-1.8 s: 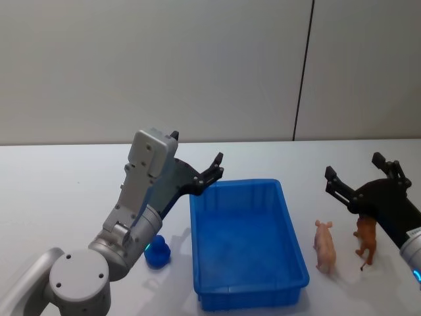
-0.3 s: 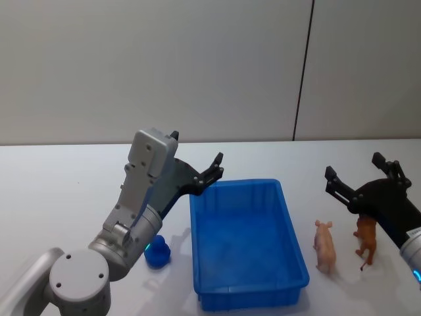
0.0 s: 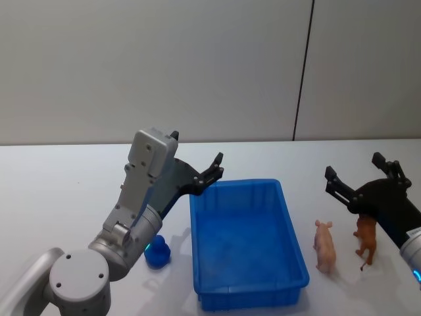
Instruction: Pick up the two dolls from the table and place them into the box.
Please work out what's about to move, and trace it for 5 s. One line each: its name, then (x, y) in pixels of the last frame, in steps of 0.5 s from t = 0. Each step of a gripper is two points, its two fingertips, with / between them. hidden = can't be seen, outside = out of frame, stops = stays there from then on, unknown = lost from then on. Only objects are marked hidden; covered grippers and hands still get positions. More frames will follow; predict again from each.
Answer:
brown toy lion: (366, 234) (366, 234) (366, 234) (366, 234) (366, 234) (367, 233) (368, 233) (370, 228) (376, 199) (356, 169) (316, 161)
robot's right gripper: (329, 173)/(373, 159) (336, 176)/(380, 163) (377, 194)/outside (377, 217)/(420, 208) (365, 231)/(406, 223) (356, 239)/(396, 232) (358, 240)/(386, 236) (365, 239)/(378, 237) (370, 211)/(383, 209) (357, 172)/(371, 170) (313, 169)/(327, 166)

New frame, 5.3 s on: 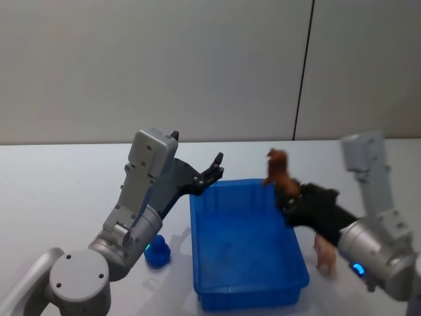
brown toy lion: (281, 176) (239, 251) (240, 258) (241, 264) (242, 269) stops
pink toy pig: (324, 247) hidden hidden hidden (324, 247) (324, 247) (324, 247) (324, 247) (324, 246) (319, 244) (315, 238)
robot's right gripper: (277, 192)/(290, 187) (237, 231)/(257, 219) (224, 243)/(259, 221) (274, 201)/(313, 183) (327, 198)/(367, 184) (338, 227)/(376, 212) (331, 244)/(369, 229) (319, 258)/(355, 243) (304, 260)/(340, 244) (300, 257)/(326, 245) (305, 253)/(319, 247)

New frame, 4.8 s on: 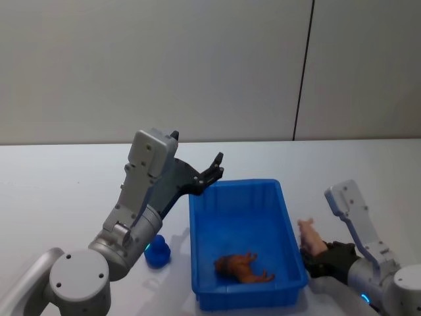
pink toy pig: (314, 242) (318, 227) (317, 201) (288, 207) (259, 213) (236, 217) stops
robot's left gripper: (177, 133)/(219, 154) (177, 133)/(219, 154) (177, 133)/(219, 154) (177, 133)/(219, 154) (177, 133)/(219, 154) (177, 133)/(219, 154) (177, 133)/(219, 154) (177, 133)/(219, 154) (167, 145)/(209, 165) (145, 181)/(186, 198) (135, 220)/(173, 234)
robot's right gripper: (304, 255)/(319, 247) (310, 242)/(324, 236) (312, 206)/(326, 199) (286, 184)/(299, 175) (249, 197)/(264, 185) (216, 223)/(243, 199) (237, 209)/(267, 184) (289, 188)/(323, 167) (346, 180)/(386, 162) (408, 176)/outside outside

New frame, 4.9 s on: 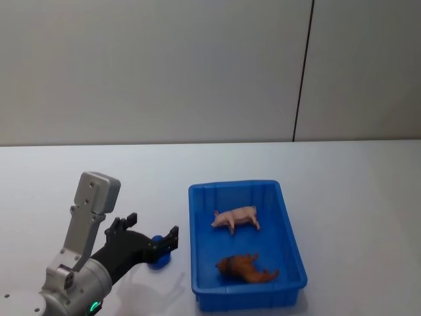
blue rubber duck: (157, 252) (157, 252) (157, 252) (158, 251) (153, 241) (148, 224) (149, 184) (178, 173) (213, 186) (244, 207) (267, 224)
robot's left gripper: (135, 215)/(174, 229) (138, 227)/(173, 240) (144, 231)/(176, 246) (147, 240)/(173, 253) (151, 243)/(168, 251) (142, 221)/(158, 228) (145, 177)/(159, 183) (177, 167)/(186, 172) (215, 187)/(221, 191) (243, 193)/(254, 201) (240, 188)/(261, 204)

